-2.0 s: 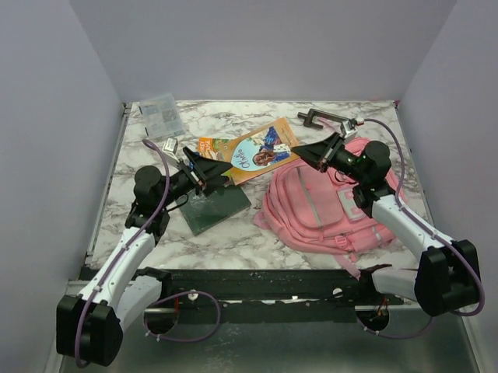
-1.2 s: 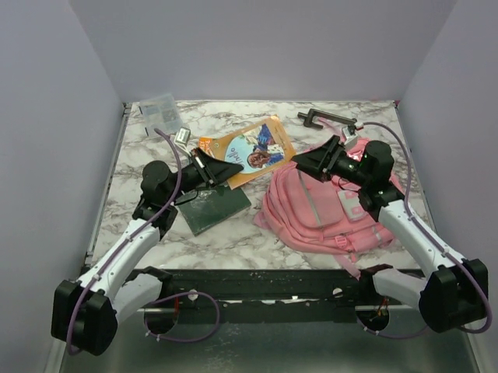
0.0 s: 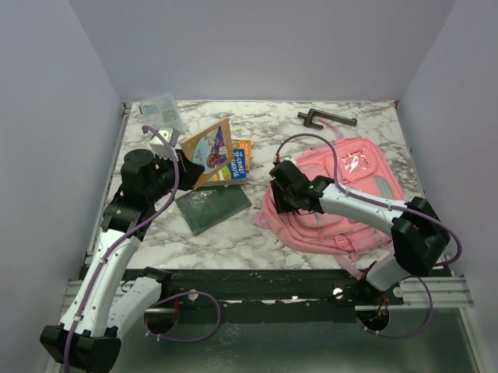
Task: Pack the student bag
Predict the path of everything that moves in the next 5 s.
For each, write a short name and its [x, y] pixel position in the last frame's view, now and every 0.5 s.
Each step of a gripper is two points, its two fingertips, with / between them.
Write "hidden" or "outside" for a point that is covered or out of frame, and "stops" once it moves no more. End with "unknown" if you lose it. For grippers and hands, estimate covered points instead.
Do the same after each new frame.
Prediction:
tan Othello book: [208, 152] [212, 155] [229, 168] [271, 194] hidden hidden hidden hidden hidden hidden hidden
pink backpack: [332, 197] [332, 197] [324, 195] [320, 194] [316, 194] [317, 195] [321, 197] [337, 202] [351, 202] stops
robot's left gripper: [203, 167]/[204, 167] [206, 169]/[206, 169] [221, 180]/[221, 180] [263, 206]/[263, 206] [304, 194]/[304, 194] [319, 194]/[327, 187] [310, 199]/[325, 184] [262, 181]/[277, 174] [208, 144]/[230, 152] [204, 159]/[227, 168] [208, 160]/[229, 172]
robot's right gripper: [278, 207]/[287, 205] [282, 206]/[284, 205] [290, 181]/[290, 181] [302, 168]/[302, 168] [300, 166]/[300, 166] [305, 170]/[305, 170] [318, 171]/[318, 171] [326, 183]/[330, 183] [281, 191]/[304, 192] [234, 174]/[252, 182] [233, 172]/[246, 182]

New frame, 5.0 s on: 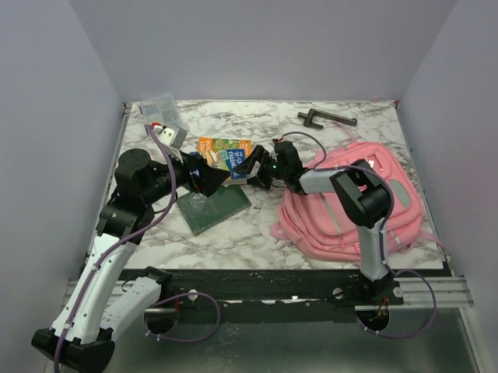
blue Treehouse book: [218, 167] [218, 167] [223, 166] [246, 155] [258, 157] [258, 159] [257, 157] [256, 159] [246, 159] [214, 155] [210, 156]
robot's left gripper: [208, 160]/[229, 172] [209, 160]/[230, 172] [206, 159]/[227, 166] [192, 157]/[208, 152] [218, 155]/[218, 149] [236, 163]/[231, 158] [238, 171]/[237, 168] [238, 171]/[238, 169] [231, 162]/[233, 161] [201, 166]/[205, 165] [201, 169]/[206, 168]
robot's right gripper: [233, 172]/[246, 183] [234, 172]/[240, 180] [239, 173]/[240, 176] [274, 160]/[274, 162] [286, 166]/[286, 168] [286, 168]/[286, 170] [284, 167]/[285, 169] [283, 169]/[283, 171] [294, 172]/[306, 177] [286, 212]/[303, 209] [297, 212]/[306, 210]

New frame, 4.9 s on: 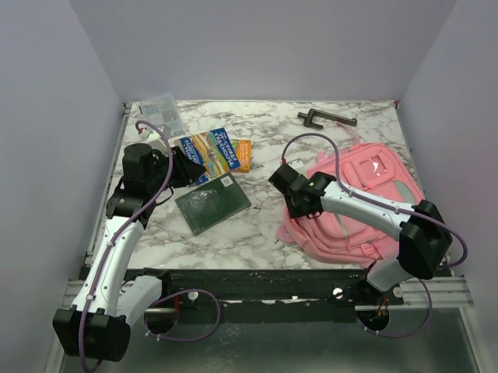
blue Treehouse book: [209, 156] [211, 157] [219, 163] [254, 184] [284, 186] hidden [319, 185] [323, 186] hidden hidden hidden
pink backpack: [356, 204] [354, 203] [349, 201] [334, 193] [320, 192] [316, 191] [319, 190] [325, 193] [348, 196] [353, 195] [354, 194]
robot's left gripper: [201, 168]/[205, 167] [202, 169]/[207, 168] [206, 170]/[210, 169] [244, 202]/[247, 200] [278, 191]/[282, 188] [319, 190]/[323, 187] [310, 196]/[326, 184] [295, 191]/[311, 182] [244, 162]/[261, 160] [202, 193]/[222, 185] [187, 220]/[204, 204]
robot's right gripper: [297, 212]/[306, 210] [298, 217]/[309, 213] [305, 197]/[305, 197] [310, 164]/[310, 164] [300, 165]/[300, 165] [299, 162]/[299, 162] [311, 160]/[311, 160] [316, 161]/[316, 161] [323, 183]/[328, 183] [288, 178]/[303, 178] [244, 195]/[257, 196]

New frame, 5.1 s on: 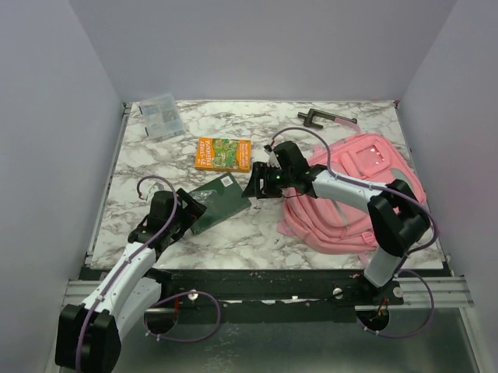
dark green book: [213, 204] [214, 203] [215, 202] [216, 196] [217, 187] [223, 184] [223, 184] [223, 184] [223, 181] [227, 169] [239, 157]
robot's left gripper: [187, 223]/[205, 206] [192, 224]/[208, 207] [193, 223]/[208, 207] [192, 225]/[205, 208] [204, 216]/[215, 198] [212, 214]/[222, 195] [213, 214]/[223, 195] [214, 214]/[223, 195] [214, 215]/[224, 196] [209, 204]/[217, 191] [224, 191]/[228, 178]
robot's right gripper: [243, 196]/[256, 197] [242, 201]/[255, 202] [245, 201]/[250, 201] [238, 192]/[243, 191] [236, 177]/[248, 176] [248, 177]/[268, 180] [248, 177]/[259, 186] [247, 169]/[252, 180] [246, 172]/[247, 173] [254, 158]/[254, 159] [272, 155]/[272, 157]

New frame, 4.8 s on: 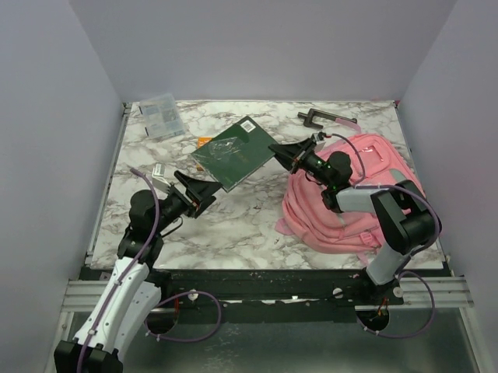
dark green book: [236, 153] [244, 163] [258, 156] [241, 152] [213, 151] [213, 162] [215, 166] [217, 167] [242, 179] [270, 187] hidden
pink backpack: [353, 194] [353, 194] [353, 194] [353, 194] [353, 194] [353, 194] [353, 194] [351, 194] [330, 192] [320, 194] [314, 195]
robot's left gripper: [216, 196]/[222, 184] [236, 184]/[238, 175] [245, 165]/[246, 164] [231, 158]/[232, 157] [205, 160]/[207, 160] [205, 169]/[207, 169] [207, 170]/[210, 171] [209, 171]/[212, 171] [229, 177]/[230, 177] [263, 193]/[264, 192] [298, 189]/[299, 187]
robot's right gripper: [268, 149]/[268, 150] [279, 159]/[278, 161] [293, 158]/[292, 159] [299, 165]/[307, 173] [302, 181]/[316, 181] [291, 207]/[301, 204] [297, 208]/[304, 205] [306, 201]/[306, 201] [307, 167]/[307, 167] [304, 169]/[304, 169] [298, 169]/[298, 169]

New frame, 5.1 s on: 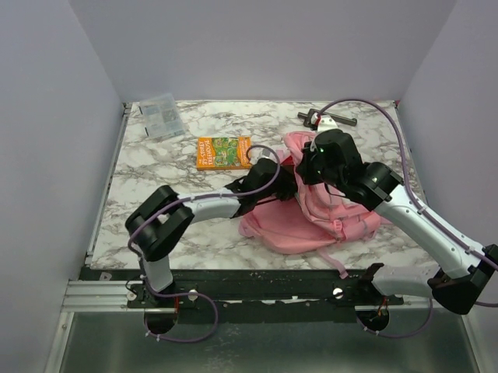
orange Treehouse book: [223, 154] [223, 154] [223, 154] [223, 154] [223, 154] [223, 154] [223, 154] [223, 154] [223, 156] [223, 166] [223, 176]
pink backpack: [313, 195] [313, 196] [313, 196] [316, 195] [315, 197] [333, 197] [333, 197] [333, 197] [333, 197] [334, 199] [337, 204]
robot's left gripper: [306, 186]/[308, 184] [306, 197]/[317, 186] [305, 195]/[309, 192] [301, 202]/[314, 192] [256, 185]/[270, 178] [203, 132]/[228, 136] [195, 150]/[220, 149] [200, 151]/[223, 151] [202, 151]/[224, 150] [201, 166]/[216, 154] [210, 202]/[217, 182]
robot's right gripper: [298, 168]/[298, 168] [303, 169]/[303, 169] [304, 170]/[304, 170] [312, 166]/[312, 166] [314, 170]/[314, 170] [286, 218]/[301, 218] [262, 160]/[285, 162] [244, 142]/[259, 147] [244, 145]/[247, 145] [250, 167]/[250, 167] [247, 175]/[247, 175]

